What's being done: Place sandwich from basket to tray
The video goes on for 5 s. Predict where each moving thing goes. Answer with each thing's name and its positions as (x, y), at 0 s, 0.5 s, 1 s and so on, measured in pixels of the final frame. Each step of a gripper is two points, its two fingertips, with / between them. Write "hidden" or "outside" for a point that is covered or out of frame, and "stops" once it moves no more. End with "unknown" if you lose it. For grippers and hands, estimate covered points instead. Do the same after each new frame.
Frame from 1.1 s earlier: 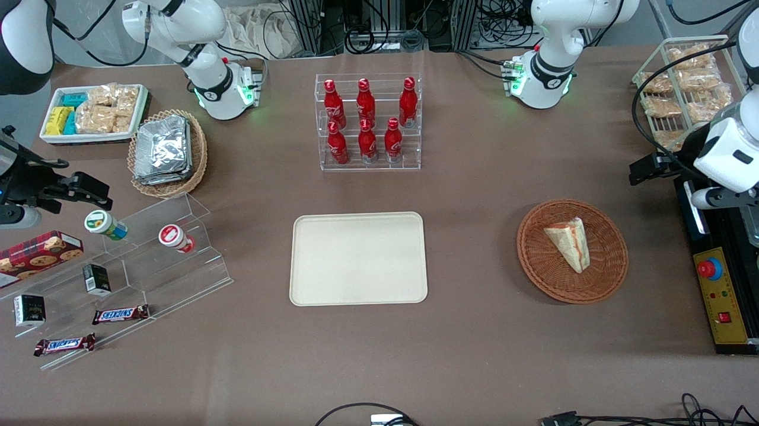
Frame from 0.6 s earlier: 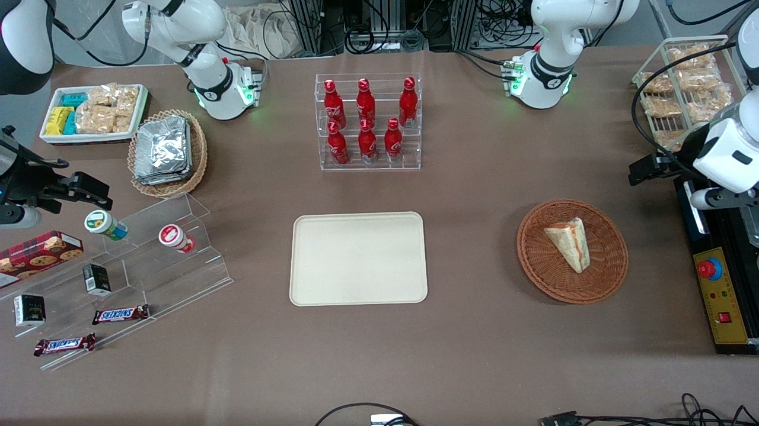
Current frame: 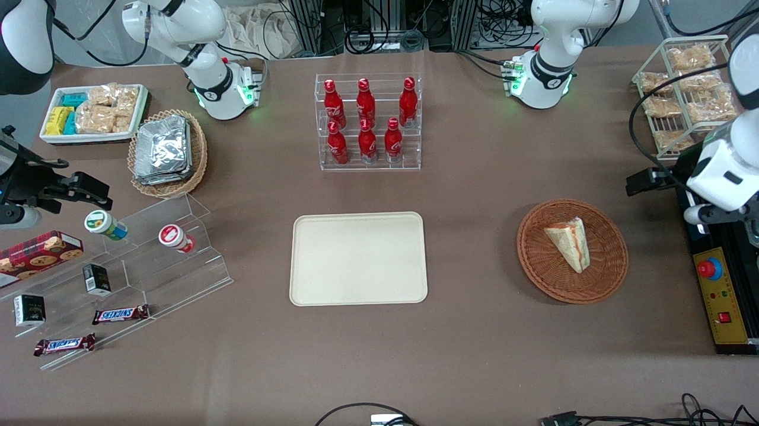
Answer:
wrapped triangular sandwich: (569, 243) (569, 243) (569, 243) (569, 243) (569, 243) (563, 238) (528, 233) (476, 231) (435, 234) (414, 249) (410, 251)
gripper: (630, 192)/(675, 186) (620, 224)/(659, 215) (585, 245)/(614, 226) (565, 252)/(589, 234) (558, 255)/(578, 239) (557, 248)/(565, 241) (539, 242)/(545, 239) (468, 237)/(474, 237) (420, 245)/(425, 245) (400, 253)/(407, 254) (396, 257)/(411, 258)

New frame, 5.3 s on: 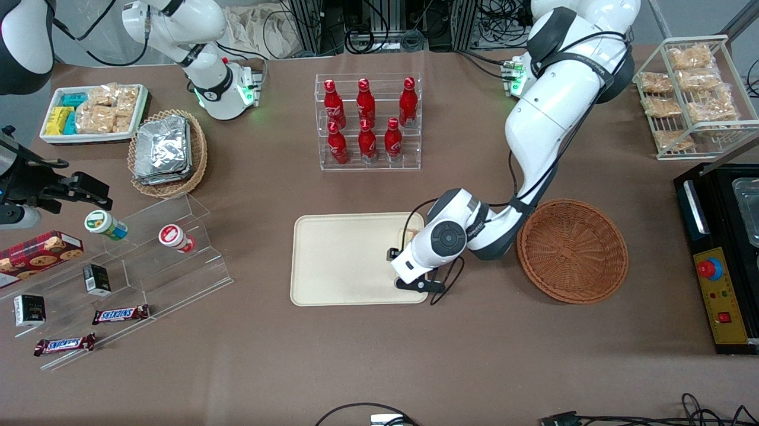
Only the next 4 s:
gripper: (395, 260)/(421, 263) (392, 270)/(425, 273) (455, 262)/(493, 260) (547, 237)/(592, 229) (604, 190)/(656, 187) (601, 181)/(651, 179) (617, 176)/(666, 171) (630, 174)/(678, 169) (628, 172)/(677, 172)

